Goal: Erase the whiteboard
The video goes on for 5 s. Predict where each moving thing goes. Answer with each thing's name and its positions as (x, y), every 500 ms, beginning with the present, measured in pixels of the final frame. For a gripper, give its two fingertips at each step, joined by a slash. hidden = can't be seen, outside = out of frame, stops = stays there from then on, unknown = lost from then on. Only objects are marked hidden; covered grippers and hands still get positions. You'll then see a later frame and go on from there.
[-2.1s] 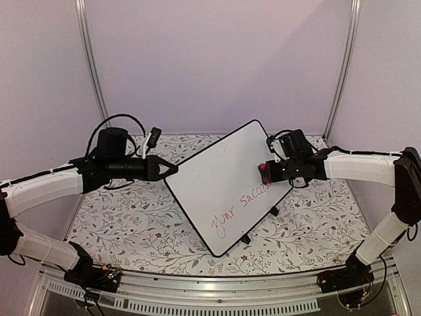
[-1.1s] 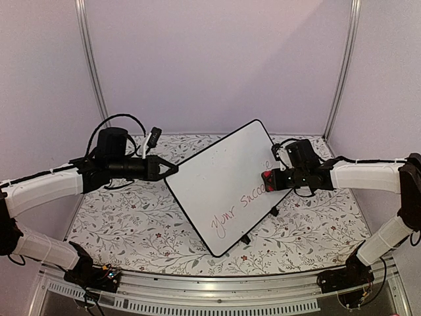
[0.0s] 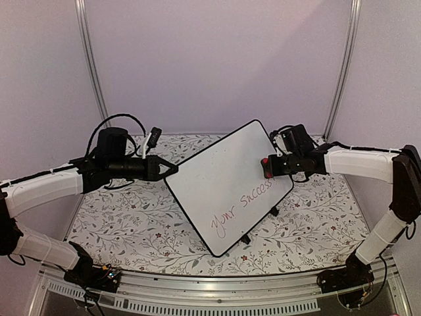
red and black eraser: (267, 168) (277, 176) (274, 172) (272, 169) (270, 168) (273, 167) (270, 167) (275, 167) (276, 165) (271, 163) (270, 164)
robot's right gripper: (267, 167)/(271, 167) (276, 176)/(280, 175) (273, 171)/(277, 171) (270, 169)/(275, 168) (268, 167)/(272, 167) (274, 166)/(279, 166) (267, 166)/(271, 166) (271, 165)/(275, 166) (277, 164)/(281, 165) (268, 162)/(273, 162) (270, 162)/(274, 162)

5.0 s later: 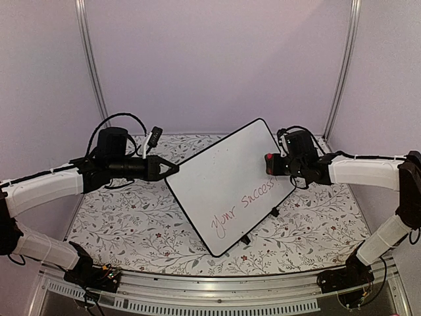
red and black eraser: (270, 164) (281, 173) (276, 172) (272, 173) (273, 174) (274, 179) (272, 176) (257, 177) (230, 193) (220, 213) (220, 222)
robot's right gripper: (270, 162)/(274, 162) (281, 172)/(286, 172) (275, 172)/(279, 171) (271, 172)/(275, 171) (271, 175)/(275, 174) (271, 180)/(275, 179) (271, 178)/(275, 178) (258, 175)/(262, 173) (228, 193)/(232, 190) (219, 215)/(223, 211) (218, 225)/(222, 221)

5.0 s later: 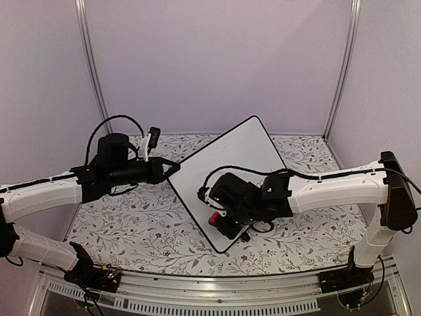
red and black eraser: (220, 223) (220, 223) (223, 226) (230, 236) (232, 237) (225, 229) (219, 221) (223, 224) (232, 234) (233, 233) (230, 221)
robot's right gripper: (218, 225)/(222, 220) (219, 223)/(223, 219) (221, 226)/(225, 222) (228, 237)/(232, 233) (231, 236)/(235, 232) (226, 225)/(230, 221) (214, 207)/(219, 203) (223, 217)/(227, 213) (233, 231)/(237, 227) (234, 231)/(238, 227) (230, 215)/(234, 211)

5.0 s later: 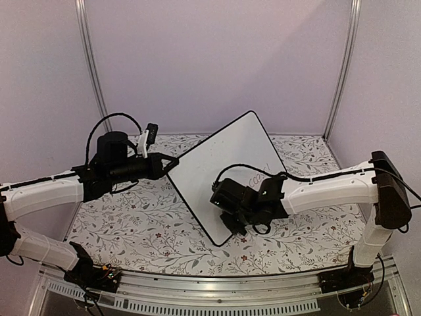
red and black eraser: (230, 222) (229, 212) (230, 210) (237, 222) (230, 215) (227, 203) (235, 212) (242, 220) (237, 202) (233, 192) (244, 205)
robot's right gripper: (230, 216)/(235, 213) (227, 201)/(232, 197) (227, 208)/(232, 205) (236, 219)/(240, 216) (228, 213)/(233, 209) (226, 200)/(231, 196) (231, 202)/(236, 199) (241, 218)/(245, 215) (237, 200)/(242, 197) (231, 191)/(236, 188) (246, 210)/(251, 207)

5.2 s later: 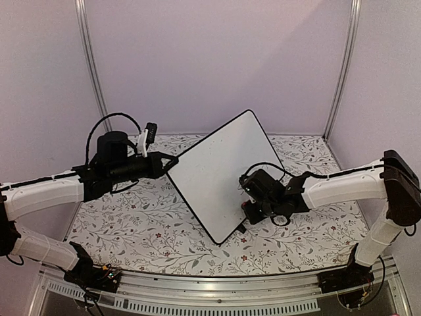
red and black eraser: (249, 212) (247, 196) (243, 187) (244, 193) (246, 198) (246, 194) (245, 190) (246, 189) (246, 191) (247, 193) (252, 195)
robot's right gripper: (248, 210)/(253, 208) (245, 194)/(250, 192) (241, 182)/(246, 180) (242, 193)/(246, 191) (250, 210)/(254, 208) (244, 191)/(249, 189) (244, 186)/(249, 184) (250, 197)/(255, 195) (252, 204)/(257, 203) (246, 192)/(251, 190) (247, 191)/(253, 189)

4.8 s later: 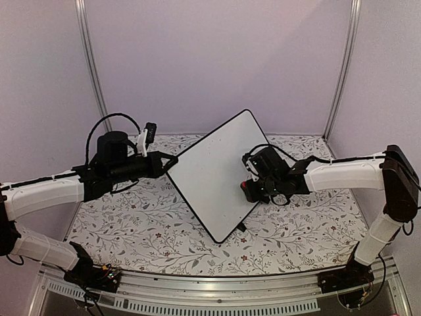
red and black eraser: (248, 191) (258, 201) (253, 192) (249, 182) (253, 187) (260, 199) (256, 187) (254, 182) (253, 180) (254, 185) (261, 195)
robot's right gripper: (247, 190)/(252, 188) (256, 200)/(261, 198) (252, 191)/(256, 189) (247, 180)/(252, 178) (251, 187)/(256, 186) (258, 198)/(263, 197) (254, 188)/(259, 186) (252, 179)/(257, 177) (251, 179)/(256, 178) (251, 184)/(256, 183) (261, 196)/(265, 194)

